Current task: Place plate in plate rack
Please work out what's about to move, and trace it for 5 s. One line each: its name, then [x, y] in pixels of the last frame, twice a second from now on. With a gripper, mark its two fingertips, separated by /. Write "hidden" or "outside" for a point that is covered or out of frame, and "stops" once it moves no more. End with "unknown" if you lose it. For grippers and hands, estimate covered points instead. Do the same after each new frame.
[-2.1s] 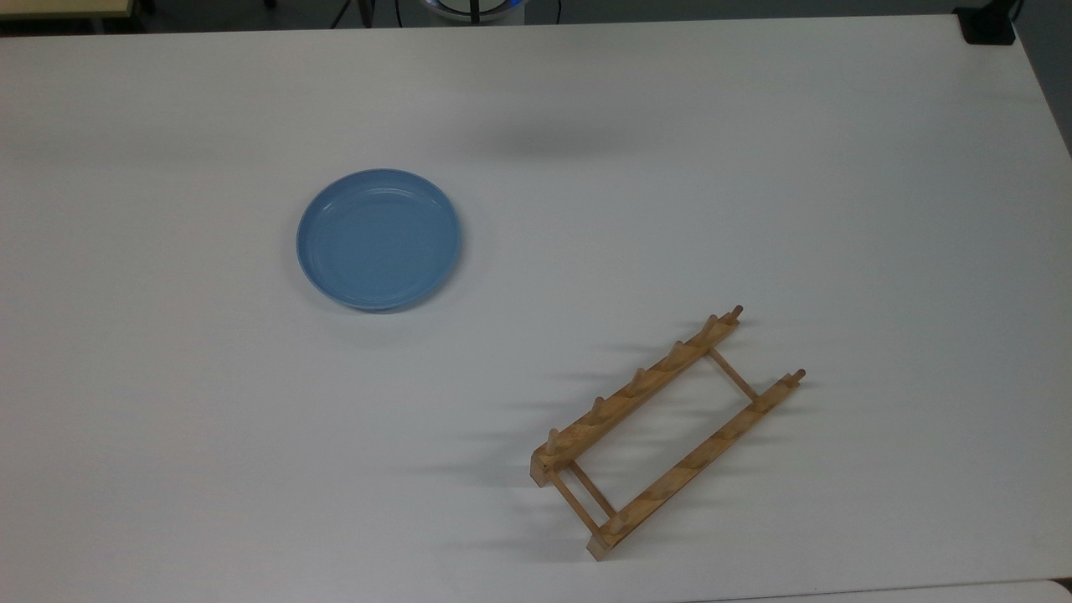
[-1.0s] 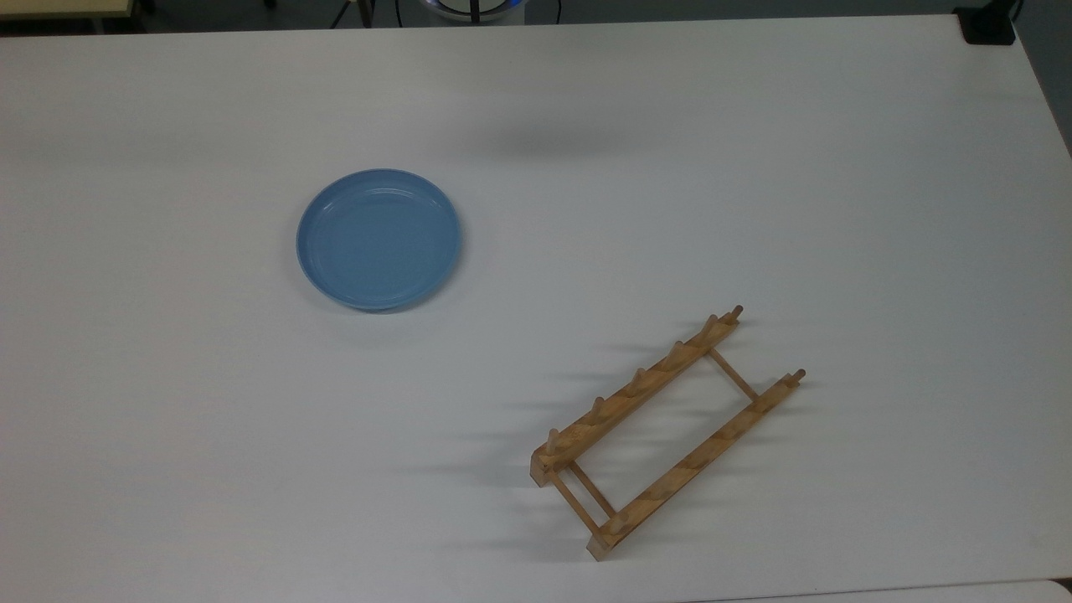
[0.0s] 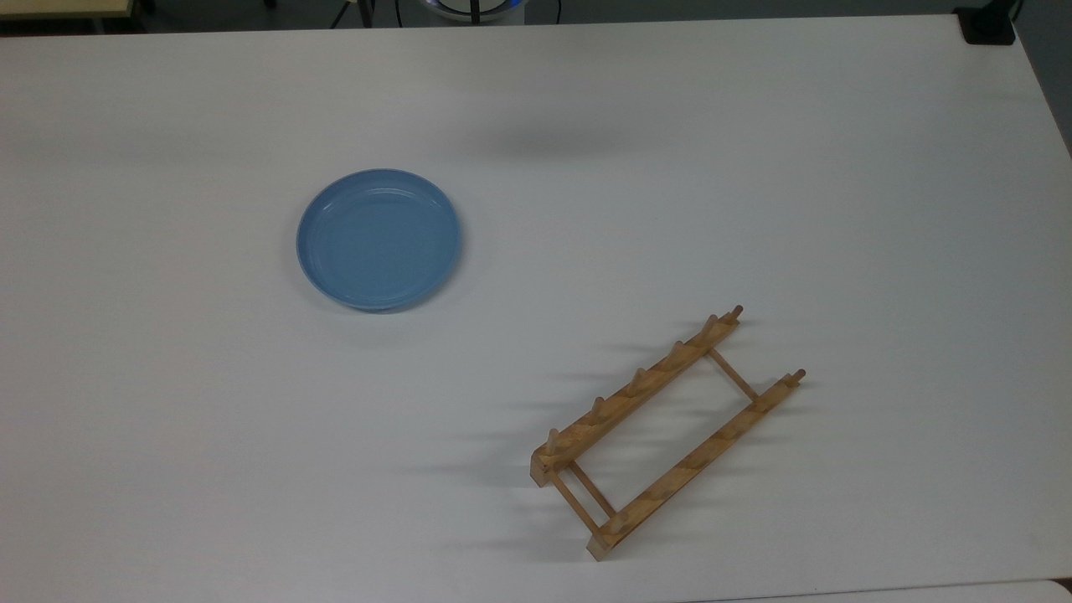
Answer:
blue plate: [379, 240] [379, 240] [379, 240] [379, 240] [379, 240] [379, 240] [378, 240] [369, 242] [347, 253] [343, 252] [396, 257]
gripper: [372, 23]/[469, 21] [372, 24]/[470, 22] [346, 24]/[441, 7] [256, 41]/[347, 29] [232, 153]/[314, 155] [262, 200]/[331, 211] [256, 200]/[318, 215] [274, 228]/[313, 240] [286, 239]/[286, 240] [251, 235]/[251, 235] [297, 244]/[297, 244]

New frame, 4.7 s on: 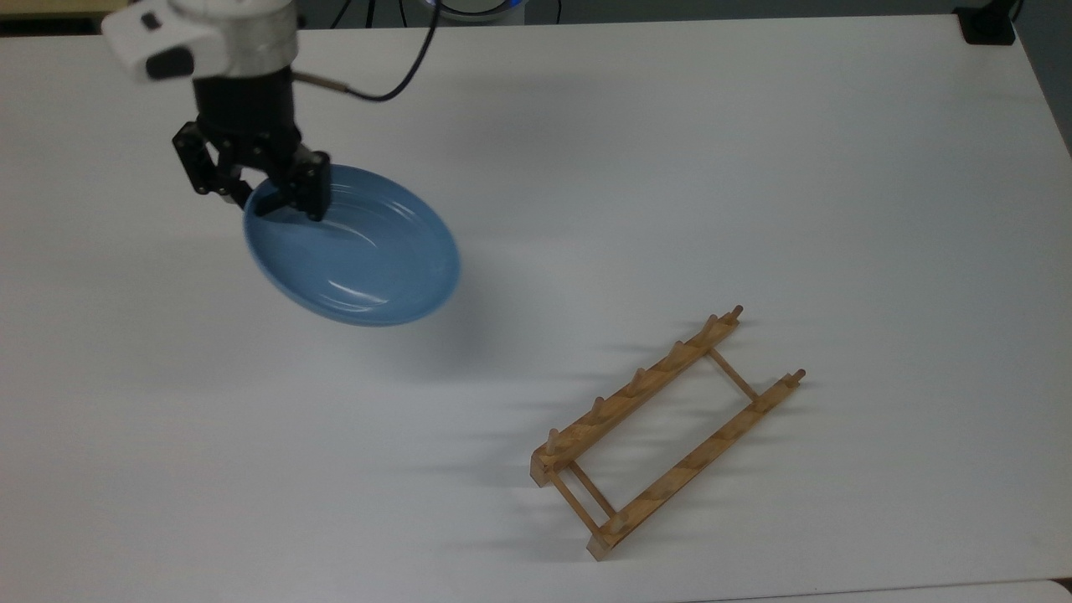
blue plate: [352, 245] [432, 266] [503, 294] [543, 325] [542, 362] [569, 417] [607, 451] [628, 468] [632, 490] [631, 490] [619, 475]
gripper: [260, 229]/[260, 229] [330, 252]/[330, 252] [409, 275]/[409, 275] [455, 305]/[455, 305] [451, 336]/[451, 336] [481, 395]/[481, 395] [557, 434]/[557, 434] [570, 451]/[570, 451] [573, 447]/[598, 460] [549, 408]/[637, 455] [536, 293]/[671, 346]

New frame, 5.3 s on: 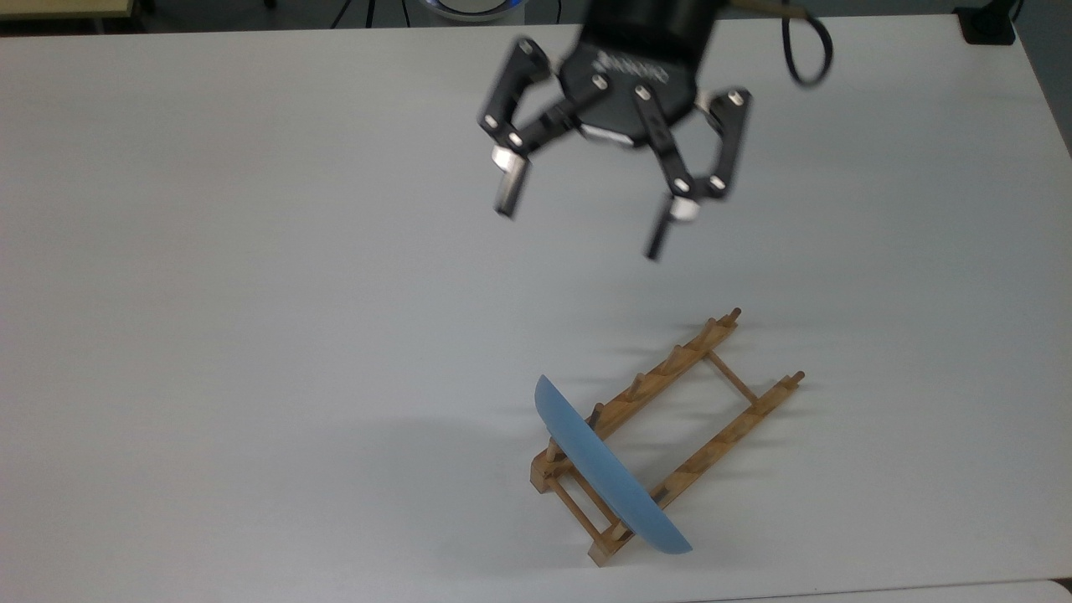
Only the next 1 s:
gripper: [507, 216]/[644, 258] [472, 53]/[573, 92] outside

